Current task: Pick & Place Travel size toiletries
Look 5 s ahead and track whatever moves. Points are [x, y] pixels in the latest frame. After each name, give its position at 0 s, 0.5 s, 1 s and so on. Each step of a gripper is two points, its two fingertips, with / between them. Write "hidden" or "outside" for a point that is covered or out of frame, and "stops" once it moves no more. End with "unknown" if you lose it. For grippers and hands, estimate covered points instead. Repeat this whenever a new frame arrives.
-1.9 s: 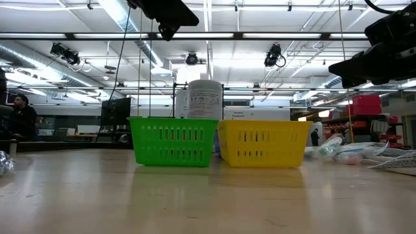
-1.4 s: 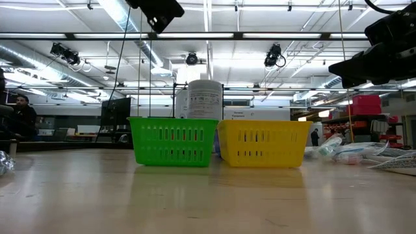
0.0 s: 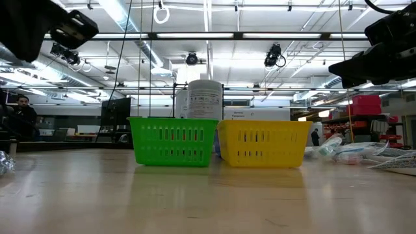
robot's left gripper: [29, 58]/[22, 55] [23, 83]/outside [6, 81]/outside [10, 45]/outside [8, 38]/outside outside outside outside [25, 128]/outside [25, 147]/outside [16, 159]/outside

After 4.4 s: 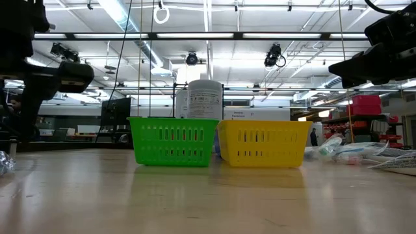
clear plastic toiletry packet: [2, 163] [7, 163] [13, 164] [18, 164] [10, 164] [8, 164] [7, 164] [7, 163] [11, 157] [22, 141] [57, 121]
robot's left gripper: [23, 145]/outside [15, 160]/outside [11, 159]/outside [26, 158]/outside [24, 158]/outside [21, 159]/outside [8, 165]/outside outside outside [8, 144]/outside [33, 122]/[15, 119]

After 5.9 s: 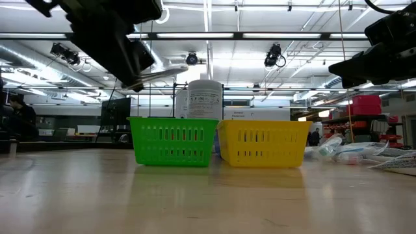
clear plastic toiletry packet: [154, 77] [183, 76] [211, 67] [215, 64] [214, 67] [216, 72] [227, 92] [226, 102] [229, 108] [232, 114] hidden
robot's left gripper: [137, 87]/[131, 83] [167, 85]/[165, 81] [203, 72]/[203, 68] [206, 73]/[207, 68] [210, 69]/[212, 65] [209, 80]/[212, 77] [224, 96]/[227, 93] [221, 106]/[225, 103] [226, 119]/[230, 115] [225, 119]/[231, 115] [224, 121]/[234, 112]

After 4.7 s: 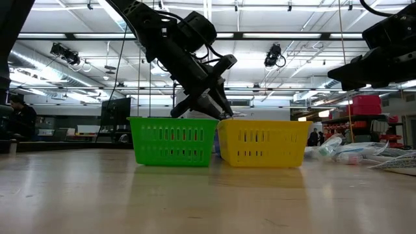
robot's left gripper: [225, 119]/[231, 114] [224, 120]/[235, 109] [233, 107]/[240, 98] [226, 84]/[229, 80] [208, 94]/[209, 91] [191, 82]/[191, 80] [165, 85]/[165, 84] [143, 91]/[143, 91] [164, 72]/[163, 72] [184, 39]/[183, 35] [168, 62]/[167, 60]

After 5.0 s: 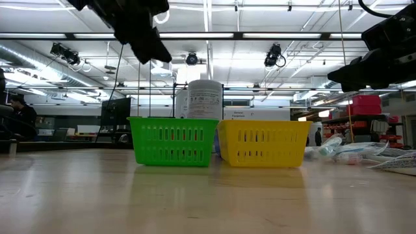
robot's left gripper: [170, 60]/[168, 57] [141, 79]/[141, 78] [125, 81]/[124, 80] [112, 87]/[112, 87] [101, 89]/[100, 89] [96, 79]/[95, 79] [97, 58]/[95, 57] [96, 49]/[95, 48] stops

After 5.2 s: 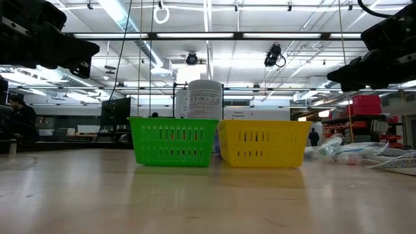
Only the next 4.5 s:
robot's right gripper: [328, 78]/[327, 79] [328, 78]/[327, 79] [323, 61]/[323, 61] [321, 17]/[321, 18] [310, 4]/[309, 4] [294, 22]/[294, 22] [298, 41]/[297, 42] [299, 30]/[299, 30] [297, 51]/[296, 51] [319, 88]/[313, 89]

